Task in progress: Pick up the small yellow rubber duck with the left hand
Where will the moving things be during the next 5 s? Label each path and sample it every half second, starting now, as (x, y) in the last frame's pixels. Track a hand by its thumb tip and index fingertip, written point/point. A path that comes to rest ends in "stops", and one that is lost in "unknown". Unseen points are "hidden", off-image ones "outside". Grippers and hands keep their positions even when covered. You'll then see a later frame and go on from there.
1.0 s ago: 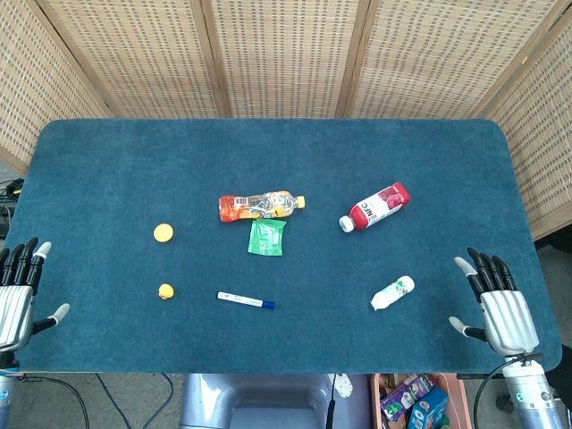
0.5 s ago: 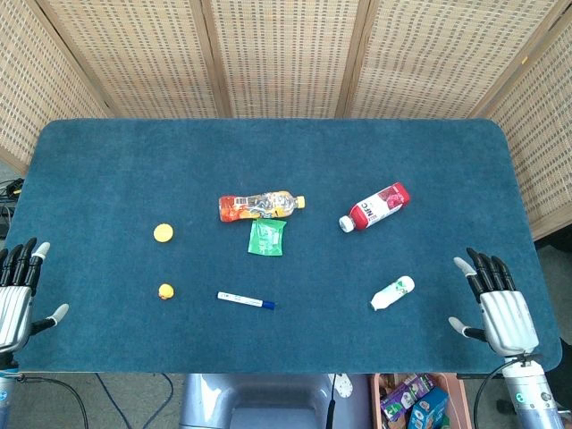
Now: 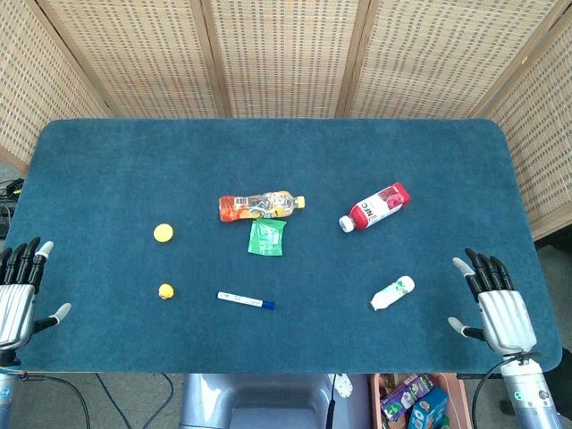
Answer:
small yellow rubber duck: (165, 291) (165, 291) (165, 291) (165, 291) (165, 291) (165, 291) (164, 292) (162, 293) (162, 280) (155, 246) (161, 230)
left robot hand: (69, 306)/(51, 243) (86, 307)/(82, 256) (121, 308)/(133, 267) (140, 306)/(154, 271) (154, 300)/(167, 273) (156, 302)/(169, 275) (157, 302)/(169, 278) (158, 302)/(168, 282) (158, 289)/(167, 269) (152, 255)/(159, 235) (159, 239)/(166, 220)
right robot hand: (450, 319)/(454, 259) (452, 319)/(459, 259) (455, 317)/(463, 257) (458, 316)/(467, 256) (459, 315)/(470, 254) (461, 314)/(472, 253) (463, 313)/(475, 252) (465, 312)/(478, 251) (465, 312)/(477, 251) (466, 309)/(478, 249) (467, 307)/(480, 248)

